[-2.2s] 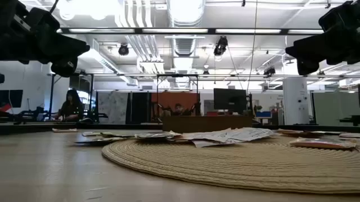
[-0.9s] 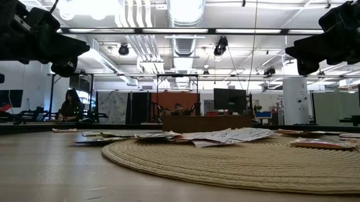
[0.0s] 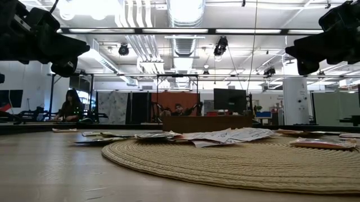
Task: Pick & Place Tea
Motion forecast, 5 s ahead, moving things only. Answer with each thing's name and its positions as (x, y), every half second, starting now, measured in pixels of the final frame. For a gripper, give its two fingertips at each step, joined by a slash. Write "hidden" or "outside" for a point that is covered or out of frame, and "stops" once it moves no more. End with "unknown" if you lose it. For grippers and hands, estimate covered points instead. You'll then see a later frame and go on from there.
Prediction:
yellow and red tea packet: (323, 144) (323, 144) (323, 144) (323, 144) (323, 144) (323, 144) (323, 144) (323, 144) (319, 144) (308, 144) (303, 144)
round woven placemat: (253, 162) (253, 162) (253, 162) (253, 162) (253, 162) (253, 162) (253, 162) (253, 162) (250, 162) (240, 162) (234, 163)
white printed tea packet: (209, 137) (209, 137) (209, 137) (209, 137) (209, 137) (209, 137) (209, 137) (209, 137) (206, 137) (196, 137) (191, 137)
white printed tea packet: (249, 134) (249, 134) (249, 134) (249, 134) (249, 134) (249, 134) (249, 134) (249, 134) (246, 134) (240, 134) (235, 134)
green foil tea packet: (157, 136) (157, 136) (157, 136) (157, 136) (157, 136) (157, 136) (157, 136) (157, 136) (153, 136) (143, 135) (137, 135)
dark foil tea packet: (99, 140) (99, 140) (99, 140) (99, 140) (99, 140) (99, 140) (99, 140) (99, 140) (96, 140) (88, 140) (83, 139)
robot's left gripper: (89, 56)/(86, 54) (89, 56)/(86, 54) (89, 56)/(86, 54) (89, 56)/(86, 54) (91, 38)/(90, 33) (96, 33)/(96, 29) (120, 26)/(119, 15) (170, 53)/(173, 43) (208, 80)/(211, 72) (258, 103)/(264, 95) (263, 110)/(269, 101)
robot's right gripper: (293, 45)/(286, 51) (282, 52)/(281, 63) (273, 61)/(275, 71) (328, 94)/(337, 103) (340, 109)/(345, 119) (329, 122)/(334, 132) (339, 119)/(343, 134) (338, 120)/(340, 135) (344, 126)/(348, 140) (327, 130)/(337, 145) (319, 119)/(329, 136)

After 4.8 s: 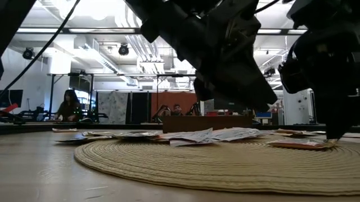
yellow and red tea packet: (301, 144) (307, 144) (315, 142) (318, 137) (291, 110) (242, 79) (232, 93) (233, 107) (234, 115) stops
round woven placemat: (233, 163) (236, 163) (238, 164) (238, 164) (230, 160) (226, 158) stops
white printed tea packet: (235, 134) (236, 135) (237, 136) (237, 136) (229, 135) (226, 134) stops
dark foil tea packet: (83, 139) (82, 139) (79, 140) (78, 140) (75, 140) stops
robot's left gripper: (262, 109)/(269, 101) (271, 144)/(279, 137) (284, 146)/(294, 140) (283, 147)/(293, 141) (261, 120)/(271, 115) (205, 51)/(213, 43) (171, 59)/(178, 49) (171, 60)/(177, 51) (170, 62)/(176, 53) stops
robot's right gripper: (322, 123)/(332, 140) (323, 120)/(333, 138) (317, 123)/(326, 141) (320, 127)/(325, 137) (300, 98)/(300, 98) (245, 69)/(245, 69) (234, 91)/(234, 91) (235, 105)/(235, 105) (238, 108)/(238, 108) (237, 102)/(235, 101) (271, 89)/(271, 90)

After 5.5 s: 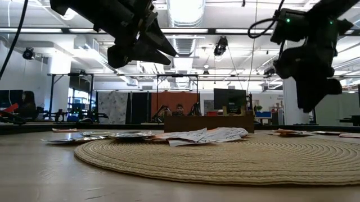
yellow and red tea packet: (290, 132) (290, 133) (289, 134) (288, 134) (283, 134) (272, 134) (268, 132) (262, 131) (253, 125) (251, 125) (252, 121)
round woven placemat: (226, 158) (226, 158) (226, 158) (224, 157) (220, 155) (213, 152) (210, 151) (197, 151) (192, 150) stops
white printed tea packet: (185, 136) (185, 136) (185, 136) (183, 136) (178, 136) (171, 135) (167, 135) (161, 128) (166, 132) (169, 130) (168, 133)
white printed tea packet: (226, 134) (226, 134) (226, 134) (224, 134) (220, 133) (211, 132) (208, 133) stops
green foil tea packet: (132, 135) (132, 135) (132, 135) (130, 135) (128, 135) (124, 134) (119, 133) (112, 134) stops
dark foil tea packet: (74, 140) (74, 140) (74, 140) (73, 139) (70, 139) (65, 139) (62, 139) (53, 139) stops
robot's left gripper: (169, 62)/(175, 55) (170, 62)/(175, 55) (198, 86)/(204, 78) (273, 115)/(284, 103) (265, 127)/(274, 117) (255, 133)/(264, 124) (246, 127)/(256, 119) (244, 131)/(253, 123) (247, 129)/(255, 120) (249, 131)/(256, 125) (254, 124)/(255, 124)
robot's right gripper: (302, 109)/(306, 113) (298, 135)/(302, 137) (292, 133)/(295, 136) (294, 135)/(297, 137) (286, 132)/(289, 135) (277, 128)/(279, 131) (277, 131)/(279, 133) (274, 137)/(276, 139) (273, 136)/(274, 138) (270, 135)/(271, 137) (266, 124)/(267, 126)

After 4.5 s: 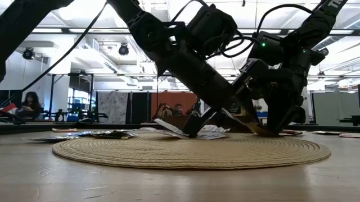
yellow and red tea packet: (251, 125) (252, 121) (245, 93) (231, 70) (231, 66) (231, 62) (231, 59) (231, 53) (235, 36) (238, 19) (226, 11)
robot's left gripper: (249, 131)/(256, 125) (254, 124)/(255, 124) (242, 71)/(242, 71) (218, 64)/(218, 64) (216, 61)/(216, 61) (220, 58)/(220, 58) (220, 58)/(220, 58) (215, 47)/(215, 46) (198, 42)/(204, 39) (193, 11)/(199, 0) (205, 19)/(207, 8)
robot's right gripper: (270, 135)/(271, 137) (266, 124)/(267, 126) (271, 61)/(269, 64) (258, 40)/(251, 49) (238, 43)/(231, 53) (239, 50)/(235, 56) (238, 54)/(238, 54) (240, 48)/(240, 48) (254, 58)/(254, 58) (249, 22)/(249, 23) (234, 8)/(234, 9)

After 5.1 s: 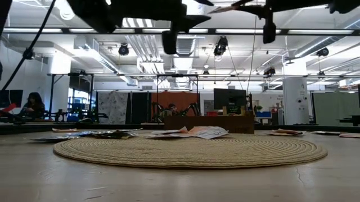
yellow and red tea packet: (223, 10) (222, 9) (222, 7) (224, 24) (225, 41) (221, 54) (217, 60) (217, 60) (217, 60) (218, 63) (224, 79)
robot's left gripper: (210, 16)/(213, 5) (210, 13)/(212, 3) (215, 8)/(216, 1) (217, 9)/(218, 8) (218, 42)/(218, 42) (213, 55)/(213, 55) (211, 57)/(211, 57) (212, 56)/(212, 56) (212, 56)/(212, 56) (210, 61)/(211, 60) (202, 71)/(205, 68)
robot's right gripper: (231, 6)/(231, 7) (227, 7)/(227, 7) (227, 7)/(227, 8) (228, 9)/(229, 15) (268, 32)/(267, 39) (234, 38)/(233, 41) (218, 45)/(218, 48) (221, 47)/(220, 51) (218, 53)/(217, 55) (218, 55)/(218, 55) (225, 73)/(225, 73)

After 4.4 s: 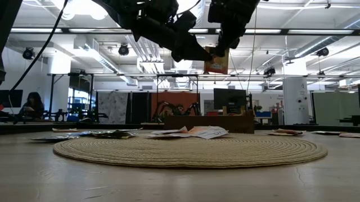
yellow and red tea packet: (217, 60) (222, 76) (228, 92) (234, 108) (238, 113) (238, 117) stops
robot's left gripper: (211, 59)/(211, 59) (202, 72)/(205, 69) (188, 70)/(191, 66) (182, 66)/(185, 61) (182, 66)/(185, 62) (181, 66)/(185, 62) (181, 66)/(185, 62) (181, 68)/(185, 63) (182, 68)/(186, 62) (184, 65)/(188, 59) (210, 76)/(214, 68)
robot's right gripper: (218, 55)/(218, 55) (223, 65)/(223, 65) (230, 93)/(230, 93) (234, 102)/(234, 102) (240, 109)/(240, 109) (241, 107)/(240, 107) (261, 99)/(262, 100) (293, 123)/(297, 123) (286, 126)/(292, 127) (288, 131)/(297, 134) (287, 129)/(295, 133)

